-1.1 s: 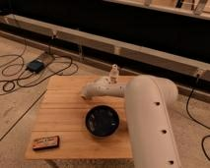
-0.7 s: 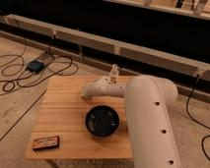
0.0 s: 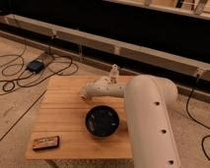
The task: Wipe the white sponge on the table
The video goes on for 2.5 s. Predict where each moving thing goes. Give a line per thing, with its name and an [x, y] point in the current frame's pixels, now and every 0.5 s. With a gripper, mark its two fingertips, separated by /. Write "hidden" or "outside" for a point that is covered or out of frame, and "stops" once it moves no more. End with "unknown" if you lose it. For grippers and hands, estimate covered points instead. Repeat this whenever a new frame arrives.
white sponge: [86, 95] [85, 96] [84, 95] [84, 91] [83, 88] [83, 86]
robot's right gripper: [81, 97]/[81, 95] [79, 97]/[79, 95] [77, 96]/[77, 94] [76, 94]/[76, 91] [75, 94]/[74, 87] [75, 95]/[75, 83]

